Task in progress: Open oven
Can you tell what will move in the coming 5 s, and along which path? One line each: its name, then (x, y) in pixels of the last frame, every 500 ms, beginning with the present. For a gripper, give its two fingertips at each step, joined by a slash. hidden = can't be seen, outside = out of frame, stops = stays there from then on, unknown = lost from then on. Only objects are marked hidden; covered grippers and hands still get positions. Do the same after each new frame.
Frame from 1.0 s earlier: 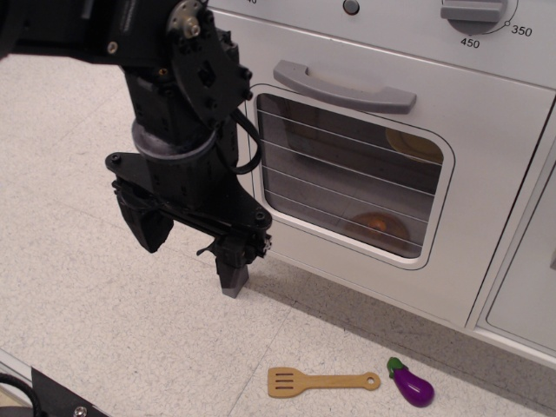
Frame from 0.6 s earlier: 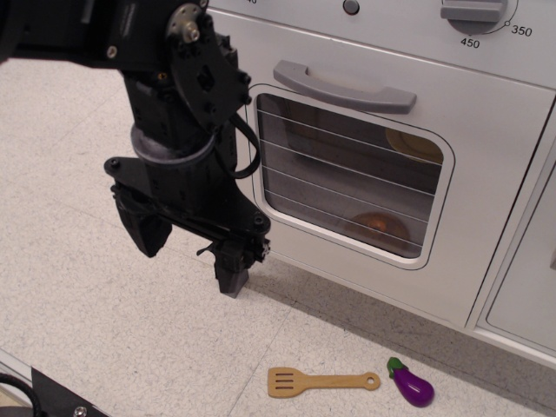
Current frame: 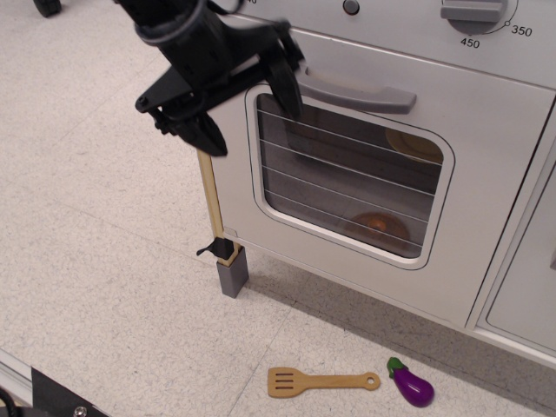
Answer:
white oven door with window and gray handle: (351, 172) (351, 172) (351, 172) (349, 176) (347, 180) (337, 194) (339, 192) (338, 193) (337, 194) (317, 213) (281, 238)
black robot gripper: (221, 155)/(295, 119) (248, 134)/(288, 75) (291, 119)/(314, 60) (293, 134)/(321, 76) (295, 149)/(327, 92) (268, 146)/(315, 95) (261, 124)/(326, 76) (330, 148)/(390, 97) (399, 171)/(455, 117) (347, 202)/(411, 150) (255, 209)/(330, 172)

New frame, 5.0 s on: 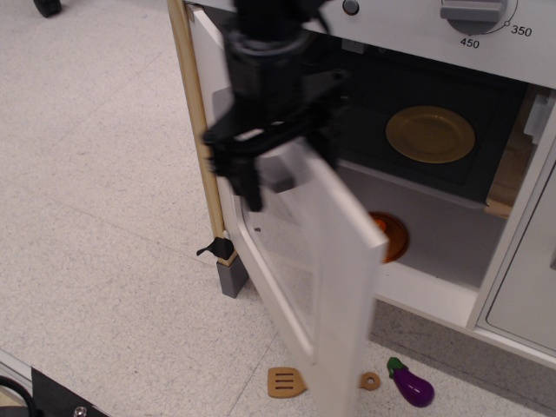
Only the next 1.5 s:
white oven door with window and gray handle: (281, 238) (223, 246) (197, 244) (197, 244)
black robot gripper: (255, 209)/(330, 172) (163, 212)/(247, 181) (162, 186)/(259, 158) (260, 181)/(350, 149)

